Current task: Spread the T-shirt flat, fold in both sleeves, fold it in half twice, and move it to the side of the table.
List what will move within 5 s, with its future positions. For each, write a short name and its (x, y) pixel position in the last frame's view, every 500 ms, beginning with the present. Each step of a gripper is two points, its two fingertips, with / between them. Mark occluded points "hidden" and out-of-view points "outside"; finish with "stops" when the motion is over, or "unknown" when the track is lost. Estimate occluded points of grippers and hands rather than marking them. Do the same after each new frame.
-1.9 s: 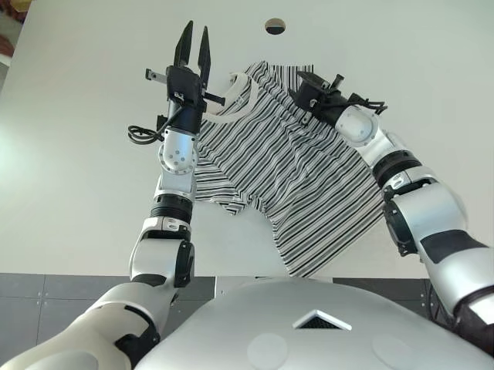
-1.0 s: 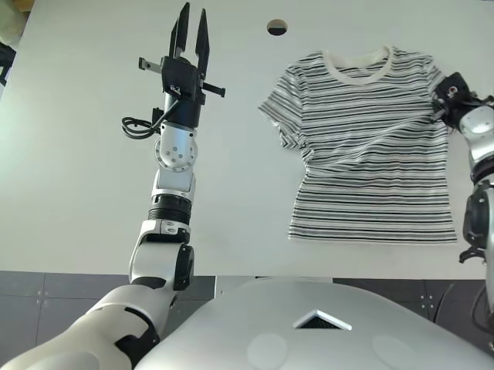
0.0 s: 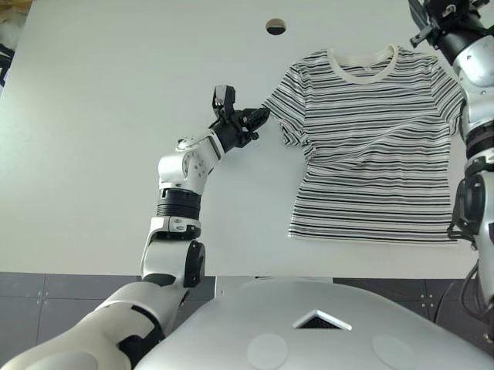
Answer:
striped T-shirt: (372, 145) (372, 145) (372, 145) (330, 140) (299, 136) stops
left gripper: (268, 109)/(269, 112) (272, 104)/(273, 109) (274, 105)/(274, 109) (215, 99)/(216, 103) (189, 84)/(190, 86) (227, 63)/(229, 66) (254, 63)/(256, 66) (269, 55)/(272, 57) (264, 34)/(270, 35) (260, 13)/(268, 13) (257, 0)/(266, 0)
right gripper: (407, 0)/(429, 0) (398, 1)/(422, 0) (396, 1)/(419, 0) (382, 12)/(400, 0) (375, 20)/(392, 2) (376, 27)/(393, 10) (387, 45)/(405, 35) (390, 58)/(407, 52) (382, 63)/(393, 59) (373, 69)/(379, 66) (351, 72)/(354, 70)

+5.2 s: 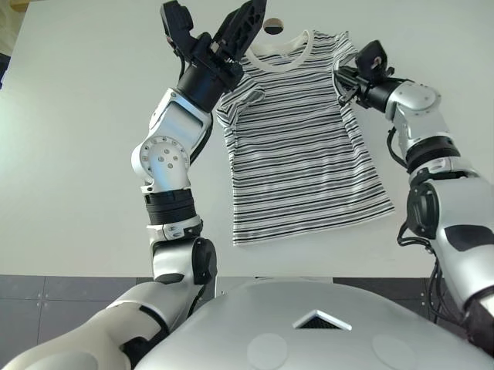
striped T-shirt: (298, 140) (296, 142) (296, 142) (294, 144) (294, 144) (294, 143) (293, 147) (289, 164) (276, 130) (279, 131) (282, 126)
left gripper: (257, 0)/(266, 0) (251, 7)/(263, 1) (245, 14)/(259, 8) (223, 173)/(222, 190) (231, 210)/(227, 226) (246, 217)/(243, 225) (251, 215)/(249, 218) (226, 188)/(226, 192) (205, 92)/(206, 96) (216, 91)/(222, 101) (244, 118)/(244, 130)
right gripper: (334, 72)/(337, 69) (319, 96)/(323, 91) (315, 86)/(320, 72) (393, 190)/(394, 174) (397, 211)/(397, 198) (383, 211)/(382, 203) (372, 206)/(371, 202) (371, 191)/(371, 186) (344, 87)/(347, 82) (343, 79)/(351, 64) (328, 112)/(330, 96)

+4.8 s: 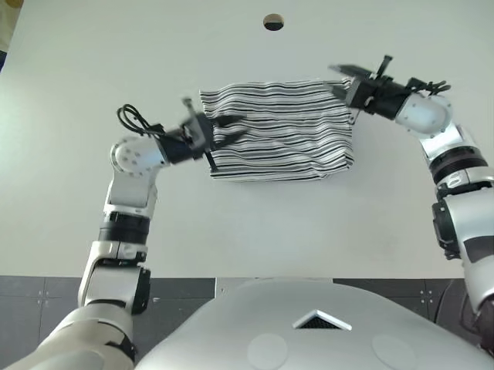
striped T-shirt: (279, 131) (288, 119) (285, 134) (283, 142) (283, 143) (283, 143) (283, 143) (280, 148) (283, 187) (278, 175) (266, 162)
left gripper: (247, 116)/(249, 130) (239, 120)/(237, 129) (254, 88)/(248, 95) (237, 114)/(233, 128) (221, 164)/(220, 188) (243, 172)/(239, 193) (253, 176)/(248, 187) (258, 192)/(252, 199) (250, 221)/(259, 237) (239, 182)/(249, 198) (225, 143)/(236, 157)
right gripper: (323, 85)/(329, 66) (336, 153)/(332, 140) (312, 178)/(307, 164) (326, 197)/(322, 175) (347, 199)/(344, 172) (331, 189)/(326, 169) (323, 187)/(318, 177) (318, 190)/(313, 187) (348, 212)/(343, 203) (340, 185)/(338, 172) (323, 149)/(327, 135)

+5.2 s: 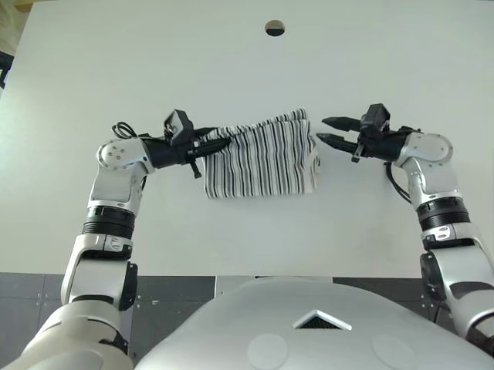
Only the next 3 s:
striped T-shirt: (261, 157) (248, 149) (235, 140) (319, 120) (413, 115) stops
left gripper: (219, 128)/(231, 140) (185, 99)/(203, 109) (151, 69)/(175, 79) (83, 30)/(118, 35) (89, 2)/(127, 8) outside outside
right gripper: (316, 134)/(322, 120) (273, 145)/(276, 131) (231, 156)/(230, 141) (326, 136)/(329, 122) (418, 81)/(425, 66) outside outside

